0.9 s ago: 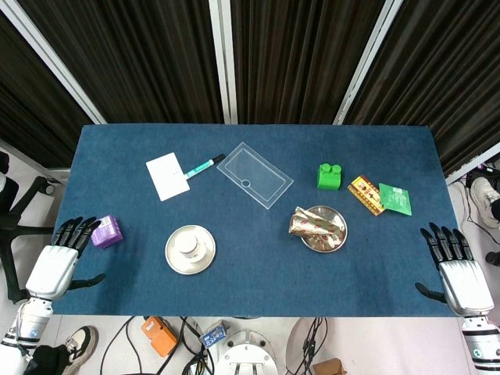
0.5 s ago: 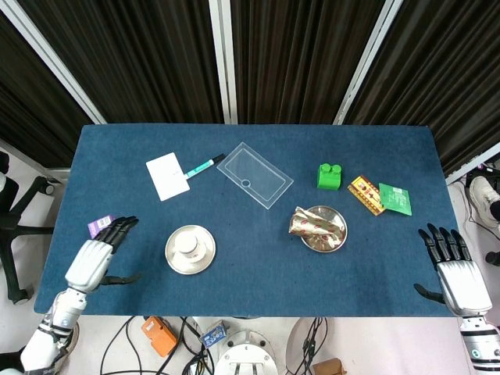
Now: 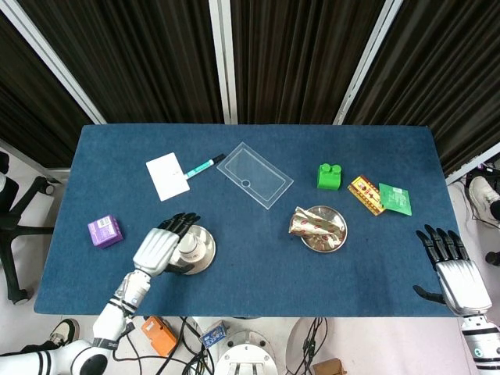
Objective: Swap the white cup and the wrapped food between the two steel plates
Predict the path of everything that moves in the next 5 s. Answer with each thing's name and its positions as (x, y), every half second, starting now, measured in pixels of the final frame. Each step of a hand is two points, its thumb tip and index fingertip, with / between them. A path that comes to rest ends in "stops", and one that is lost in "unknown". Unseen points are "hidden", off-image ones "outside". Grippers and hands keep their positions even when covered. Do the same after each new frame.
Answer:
white cup: (190, 245) (191, 245) (196, 233) hidden hidden (236, 213) stops
gold foil wrapped food: (316, 226) (316, 226) (316, 226) (316, 226) (316, 226) (316, 226) (316, 226) (317, 228) (301, 242) (268, 266) (257, 270)
left robot hand: (193, 266)/(200, 217) (198, 245)/(204, 226) (206, 227)/(212, 212) (235, 212)/(240, 197) (252, 231)/(262, 191) (224, 236)/(237, 187) (150, 247)/(149, 196) (130, 248)/(126, 198) (125, 247)/(120, 196) (120, 246)/(113, 194) (116, 244)/(107, 191)
right robot hand: (413, 287)/(416, 231) (415, 288)/(418, 232) (415, 288)/(419, 232) (417, 287)/(421, 230) (415, 288)/(418, 231) (395, 285)/(392, 231) (343, 259)/(331, 210) (327, 249)/(317, 211) (309, 257)/(299, 228) (283, 279)/(260, 246) (274, 270)/(244, 226)

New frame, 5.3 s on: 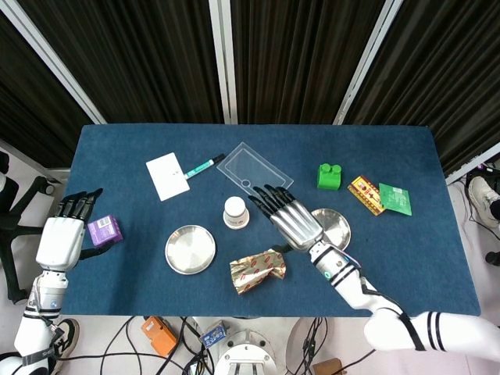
white cup: (236, 213) (236, 213) (238, 212) (272, 202) (320, 220) (327, 227) stops
gold foil wrapped food: (257, 270) (257, 270) (257, 270) (257, 270) (257, 270) (257, 270) (257, 270) (257, 270) (258, 270) (263, 270) (239, 243)
left robot hand: (113, 243)/(102, 189) (110, 240)/(98, 187) (108, 239)/(95, 186) (109, 243)/(97, 189) (119, 249)/(113, 195) (123, 253)/(119, 199) (171, 276)/(179, 224) (230, 305)/(254, 255) (248, 296)/(274, 251) (252, 288)/(262, 259) (228, 261)/(236, 237)
right robot hand: (272, 248)/(248, 196) (247, 229)/(229, 189) (242, 223)/(228, 192) (277, 214)/(264, 185) (326, 231)/(315, 202) (333, 245)/(319, 202) (363, 257)/(361, 207) (401, 269)/(416, 214) (404, 266)/(420, 212) (405, 267)/(423, 213) (406, 268)/(424, 213)

